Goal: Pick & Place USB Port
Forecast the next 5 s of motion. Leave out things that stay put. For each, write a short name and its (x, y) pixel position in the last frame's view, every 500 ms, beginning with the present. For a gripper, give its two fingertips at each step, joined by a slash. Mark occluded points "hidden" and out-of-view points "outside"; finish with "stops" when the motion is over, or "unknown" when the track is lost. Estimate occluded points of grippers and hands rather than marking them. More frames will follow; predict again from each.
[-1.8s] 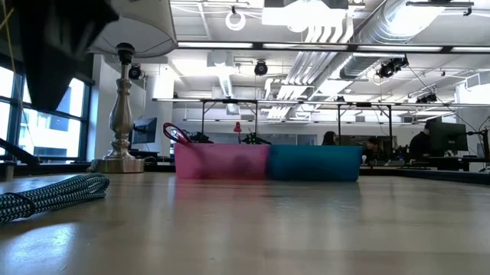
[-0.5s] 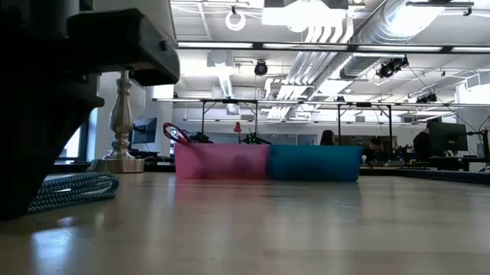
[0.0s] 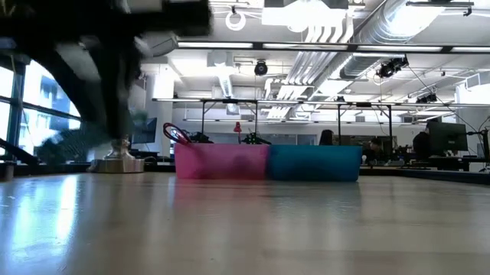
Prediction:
braided USB cable bundle: (90, 138) (188, 66) (208, 87) (228, 107) (236, 119) (255, 142) stops
robot's left gripper: (103, 135)/(97, 136) (193, 61)/(190, 61) (207, 98)/(204, 98) (226, 116)/(223, 116) (235, 119)/(233, 120) (247, 115)/(236, 120) (207, 120)/(196, 120) (193, 103)/(193, 103) outside outside (115, 2)/(115, 2)
robot's right gripper: outside outside outside outside outside outside outside outside outside outside (411, 2)/(411, 2)

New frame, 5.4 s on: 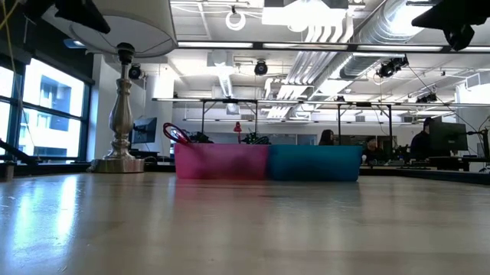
robot's left gripper: (113, 30)/(113, 30) (126, 26)/(126, 26) (132, 25)/(132, 25) (138, 31)/(138, 31) (163, 52)/(163, 52) (160, 60)/(160, 60) (160, 61)/(160, 61) (159, 60)/(159, 60) (159, 60)/(159, 60) (159, 55)/(159, 55) (159, 55)/(159, 55)
robot's right gripper: (413, 21)/(413, 21) (418, 5)/(418, 5) (420, 9)/(420, 9) (406, 23)/(406, 23) (378, 56)/(378, 56) (373, 69)/(373, 69) (375, 73)/(375, 73) (375, 75)/(375, 75) (375, 80)/(375, 80) (383, 58)/(383, 58) (387, 43)/(387, 43)

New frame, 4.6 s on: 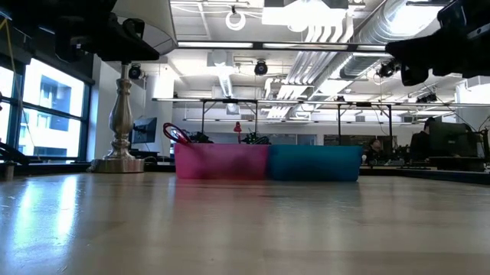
robot's left gripper: (159, 55)/(159, 55) (159, 55)/(159, 55) (122, 12)/(122, 12) outside (101, 17)/(101, 17) (124, 68)/(124, 68) (120, 73)/(120, 73) (113, 65)/(113, 65) stops

